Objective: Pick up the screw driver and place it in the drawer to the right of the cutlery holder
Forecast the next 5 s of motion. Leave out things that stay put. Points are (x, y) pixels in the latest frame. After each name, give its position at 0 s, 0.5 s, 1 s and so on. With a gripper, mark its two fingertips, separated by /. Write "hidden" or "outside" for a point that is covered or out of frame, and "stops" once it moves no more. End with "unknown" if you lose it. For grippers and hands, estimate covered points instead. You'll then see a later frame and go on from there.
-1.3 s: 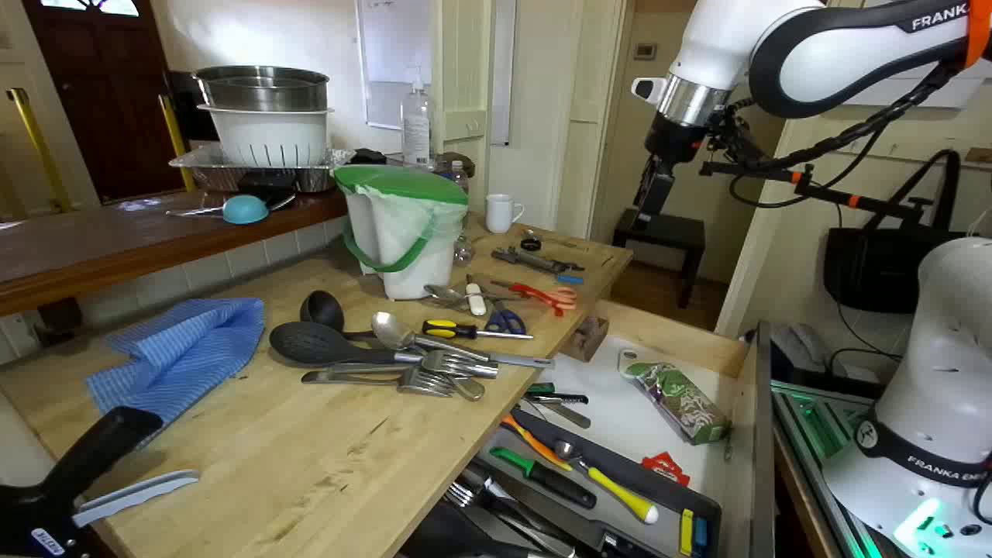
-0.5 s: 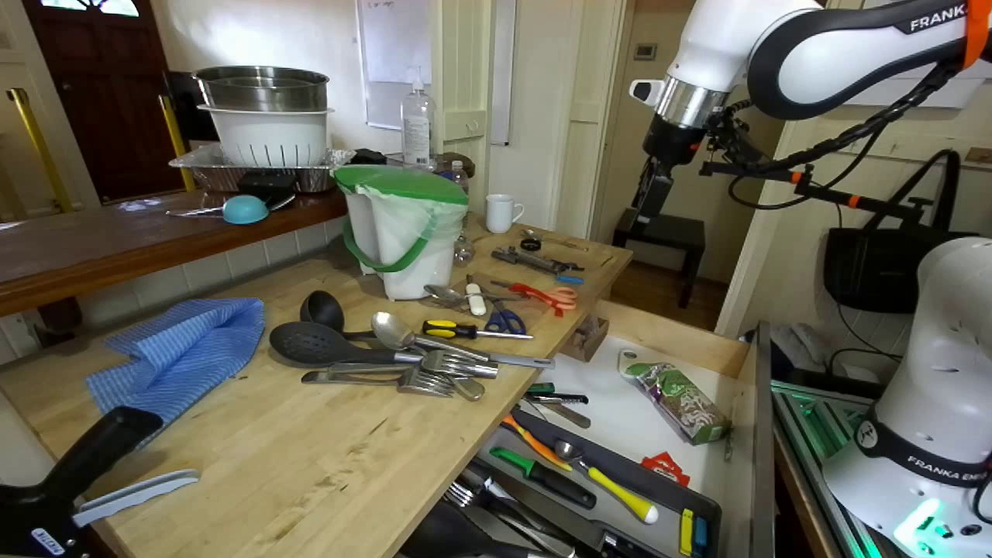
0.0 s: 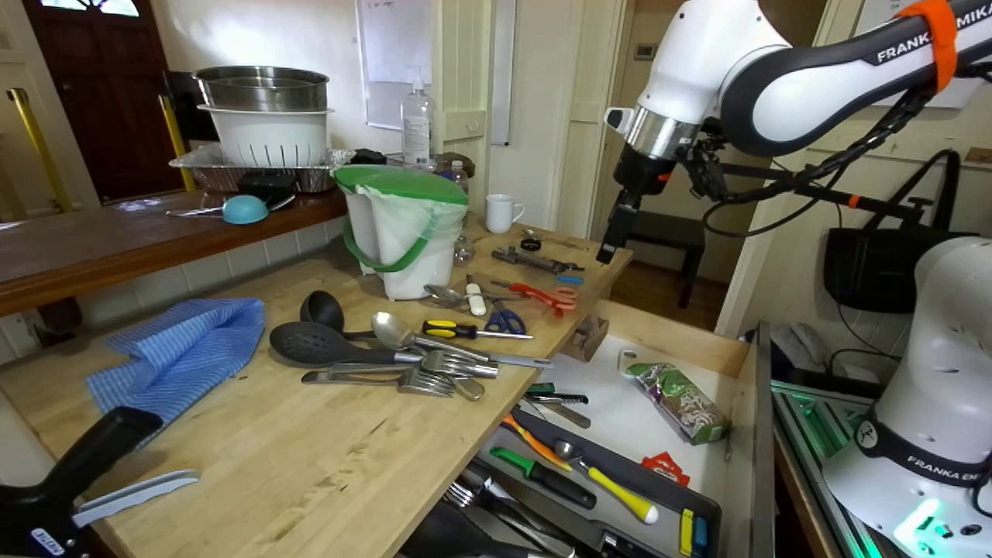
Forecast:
gripper: (611, 237)/(603, 261) (596, 267)/(593, 299) (569, 249)/(574, 280) (556, 243)/(560, 274) (516, 245)/(520, 274) (481, 270)/(481, 300) (475, 276)/(472, 305) (473, 291)/(469, 320) (470, 312)/(467, 329) (467, 321)/(464, 340) (464, 321)/(462, 329)

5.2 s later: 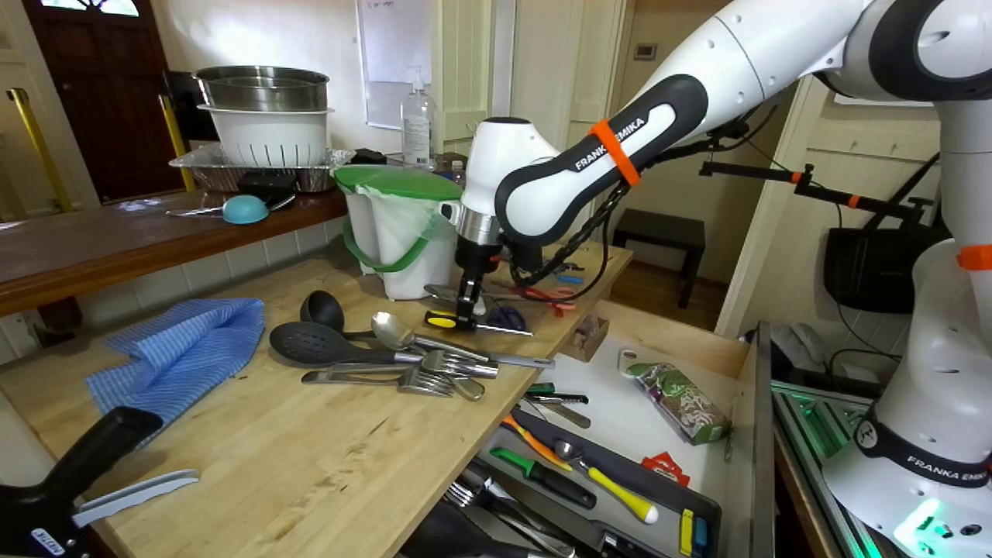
yellow and black screwdriver: (471, 325) (476, 323) (481, 320) (485, 318) (482, 318) (483, 316) (482, 316) (478, 322) (510, 328) (536, 348) (559, 372)
gripper: (465, 320)/(463, 327) (457, 316)/(457, 323) (464, 316)/(467, 323) (480, 315)/(483, 321) (475, 318)/(478, 324) (468, 312)/(476, 332) (461, 319)/(466, 332) (457, 328)/(462, 338) (494, 332)/(501, 343) (536, 362)/(549, 374) (552, 390)/(567, 404)

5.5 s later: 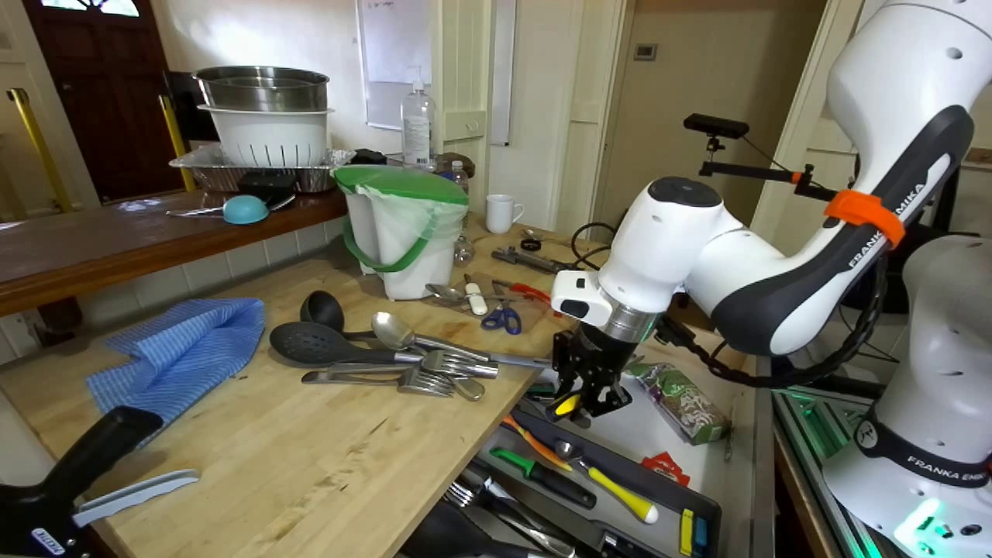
yellow and black screwdriver: (581, 395) (589, 385) (586, 392) (592, 410) (603, 421) (599, 398) (604, 397) (619, 418) (623, 412) (623, 405) (614, 413)
gripper: (560, 399)/(573, 416) (569, 383)/(582, 400) (564, 406)/(576, 423) (565, 412)/(577, 428) (585, 438)/(598, 453) (575, 397)/(582, 412) (578, 388)/(578, 401) (591, 411)/(588, 422) (602, 412)/(595, 421) (600, 381)/(593, 390) (590, 395)/(585, 406)

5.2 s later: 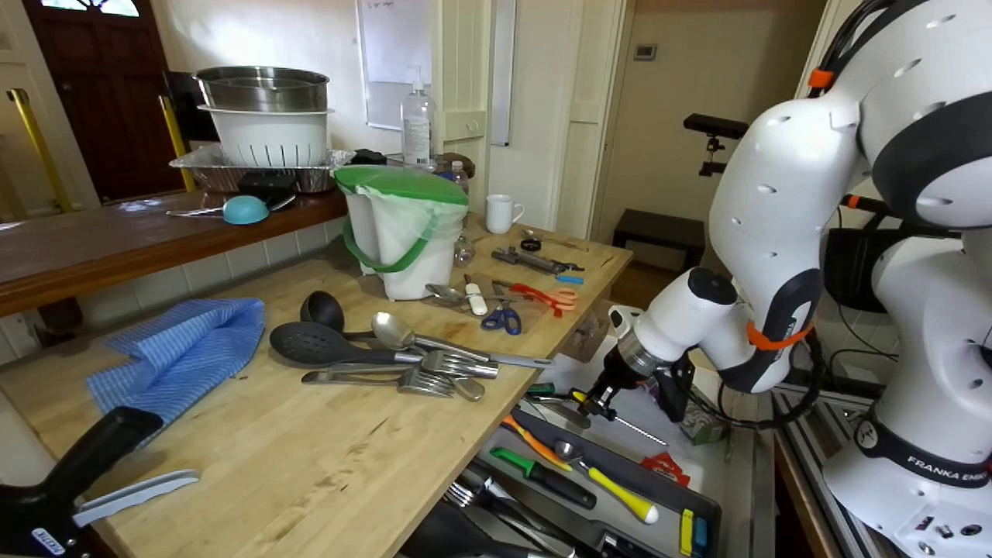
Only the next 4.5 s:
yellow and black screwdriver: (611, 415) (603, 434) stops
gripper: (588, 402)/(582, 414) (587, 402)/(573, 429) (580, 402)/(567, 436) (573, 393)/(559, 428) (569, 387)/(554, 423) (565, 396)/(549, 432) (559, 405)/(545, 443) (559, 406)/(545, 445) (547, 385)/(531, 421) (534, 399)/(521, 435)

